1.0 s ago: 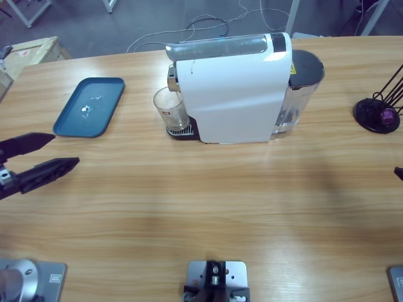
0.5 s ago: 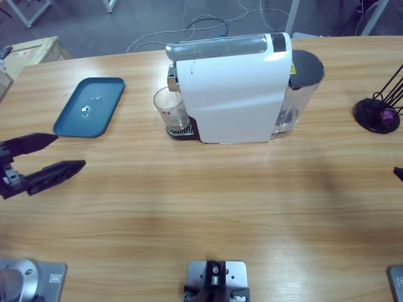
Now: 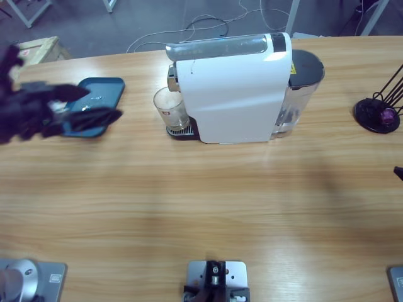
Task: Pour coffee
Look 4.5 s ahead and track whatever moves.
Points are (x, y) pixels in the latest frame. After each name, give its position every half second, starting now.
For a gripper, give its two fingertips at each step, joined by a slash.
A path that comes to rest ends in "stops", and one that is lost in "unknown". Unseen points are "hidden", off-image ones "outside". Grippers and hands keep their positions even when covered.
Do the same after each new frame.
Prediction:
clear glass cup: (172, 109) (172, 109) (173, 109) (164, 111) (120, 108) (87, 108) (79, 107) stops
left gripper: (90, 92)/(123, 113) (135, 93)/(163, 114) (165, 95)/(188, 114) (158, 98)/(179, 114) (112, 97)/(135, 107) (81, 96)/(99, 101) (68, 103)/(91, 105) (22, 93)/(57, 98) (70, 125)/(97, 147) (99, 144)/(122, 176)
right gripper: (402, 122)/(394, 169) (402, 123)/(385, 171) (402, 123)/(380, 172) (402, 124)/(377, 172) (402, 124)/(374, 173) (402, 124)/(372, 173) (402, 125)/(370, 174) (402, 125)/(368, 175) (385, 128)/(351, 178) (373, 129)/(341, 181)

